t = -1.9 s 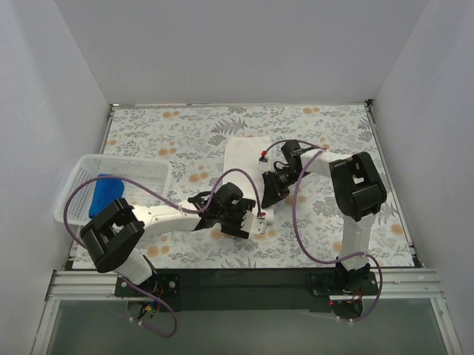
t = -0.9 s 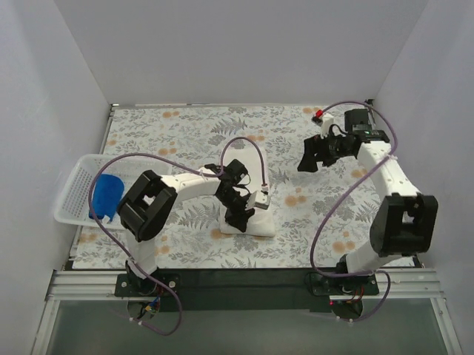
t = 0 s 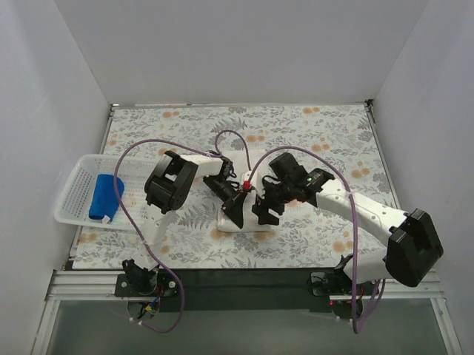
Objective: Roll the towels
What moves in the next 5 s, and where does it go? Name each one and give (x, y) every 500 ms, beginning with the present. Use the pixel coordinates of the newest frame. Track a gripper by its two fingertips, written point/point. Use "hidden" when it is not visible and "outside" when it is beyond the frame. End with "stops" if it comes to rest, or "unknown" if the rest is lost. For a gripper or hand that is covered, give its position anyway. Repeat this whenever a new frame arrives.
robot's left gripper: (242, 227)/(242, 227) (241, 225)/(241, 226) (229, 188)/(231, 192) (197, 145)/(208, 170) (229, 206)/(223, 229) (238, 221)/(231, 238) (241, 221)/(239, 226) (241, 234)/(238, 239) (241, 230)/(240, 234) (241, 227)/(241, 227) (240, 225)/(240, 226)
robot's right gripper: (259, 221)/(261, 204) (250, 227)/(250, 225) (255, 229)/(255, 228) (252, 231)/(252, 231) (252, 229)/(252, 230) (251, 227)/(251, 227) (251, 226)/(251, 226) (271, 194)/(275, 193) (288, 201)/(296, 183) (258, 227)/(259, 205) (251, 226)/(251, 223)

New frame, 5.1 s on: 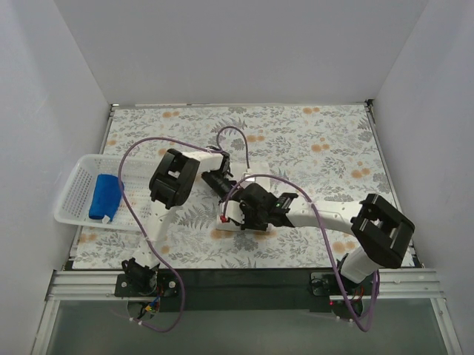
white towel: (244, 197) (244, 199) (244, 200) (242, 206) (240, 207) (241, 208) (242, 209) (243, 209) (244, 208) (244, 206) (244, 204)
robot's left gripper: (239, 223)/(239, 224) (223, 192)/(223, 196) (208, 163)/(210, 169) (224, 190)/(226, 192) (224, 189)/(227, 192) (209, 141)/(217, 153) (231, 216)/(224, 239) (237, 222)/(230, 238) (238, 227)/(236, 232) (240, 227)/(238, 231) (239, 222)/(239, 224)
robot's right gripper: (251, 225)/(251, 223) (252, 227)/(252, 225) (253, 226)/(253, 224) (250, 232)/(249, 230) (244, 236)/(244, 234) (246, 236)/(246, 235) (245, 235)/(246, 236) (246, 235)/(246, 235) (250, 214)/(253, 213) (284, 167)/(291, 158) (267, 213)/(269, 197)

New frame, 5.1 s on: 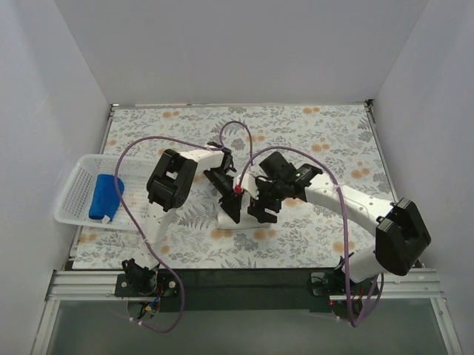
white towel: (244, 203) (243, 203) (239, 209) (239, 211) stops
robot's left gripper: (239, 221)/(239, 223) (238, 220)/(237, 222) (225, 197)/(225, 205) (202, 161)/(208, 179) (223, 213)/(218, 237) (233, 223)/(228, 239) (234, 228)/(232, 234) (234, 221)/(232, 226) (233, 215)/(233, 217) (233, 212)/(232, 213) (232, 211)/(232, 211)
robot's right gripper: (259, 220)/(261, 202) (250, 220)/(250, 218) (247, 227)/(247, 225) (243, 229)/(243, 228) (242, 232)/(242, 232) (243, 232)/(243, 232) (246, 224)/(249, 225) (271, 185)/(276, 178) (266, 202)/(270, 187) (246, 227)/(244, 208) (242, 216)/(242, 209)

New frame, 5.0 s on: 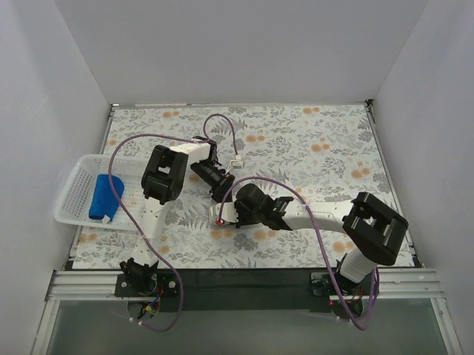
white towel: (236, 213) (235, 212) (235, 214) (237, 216) (238, 218) (240, 219) (230, 199) (174, 171) (142, 170) (143, 183) (144, 196)
robot's left gripper: (232, 210)/(232, 211) (227, 189)/(226, 195) (197, 142)/(202, 155) (227, 200)/(223, 221) (239, 208)/(233, 224) (239, 214)/(236, 223) (230, 209)/(230, 217) (183, 155)/(186, 160) (130, 179)/(137, 181) (133, 197)/(139, 198) (138, 204)/(144, 202)
robot's right gripper: (242, 214)/(242, 209) (242, 215)/(242, 212) (240, 213)/(241, 211) (241, 214)/(241, 213) (242, 219)/(242, 219) (247, 217)/(248, 217) (279, 191)/(286, 188) (283, 192)/(291, 188) (284, 195)/(292, 192) (284, 195)/(292, 192) (286, 200)/(295, 197)

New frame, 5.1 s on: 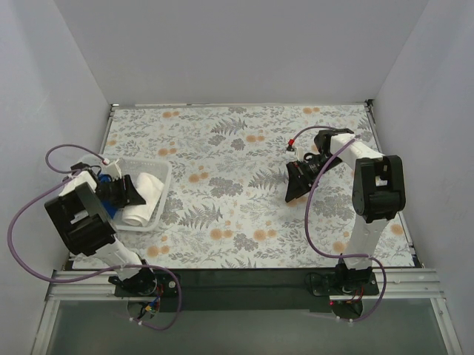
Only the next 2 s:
robot's left gripper: (140, 203)/(146, 201) (140, 201)/(146, 199) (130, 204)/(145, 201) (114, 163)/(140, 170) (188, 132)/(206, 151)
robot's right gripper: (286, 200)/(295, 197) (286, 203)/(295, 201) (286, 203)/(295, 201) (286, 199)/(295, 195) (296, 178)/(312, 169)

